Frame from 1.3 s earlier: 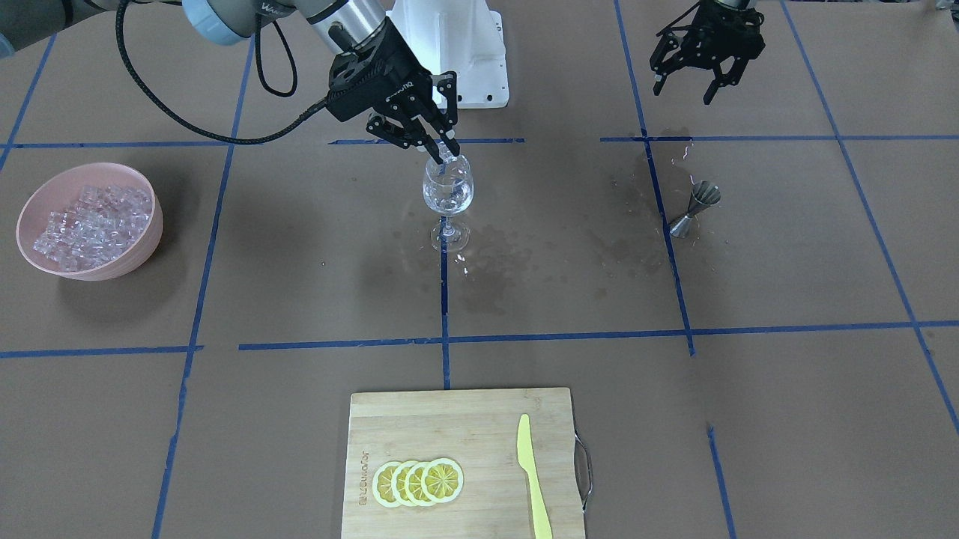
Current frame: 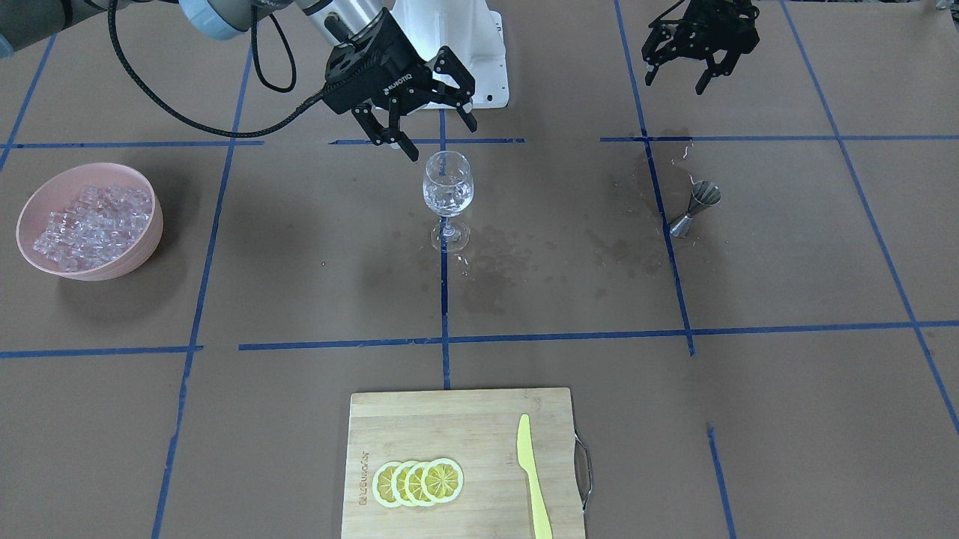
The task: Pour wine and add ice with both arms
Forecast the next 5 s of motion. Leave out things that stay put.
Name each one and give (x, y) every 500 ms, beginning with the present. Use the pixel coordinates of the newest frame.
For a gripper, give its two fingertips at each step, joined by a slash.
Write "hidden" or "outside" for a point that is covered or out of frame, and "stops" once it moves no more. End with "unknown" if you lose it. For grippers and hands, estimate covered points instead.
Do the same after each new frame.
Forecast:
robot's left gripper: (696, 93)/(649, 84) (691, 75)/(643, 68) (695, 71)/(644, 63) (713, 85)/(653, 77) (791, 113)/(718, 102) (946, 177)/(859, 162) outside outside outside outside outside
robot's right gripper: (475, 130)/(421, 158) (459, 118)/(403, 144) (416, 105)/(354, 128) (349, 137)/(285, 152) (272, 170)/(205, 181) (158, 214)/(82, 223) outside outside outside outside outside

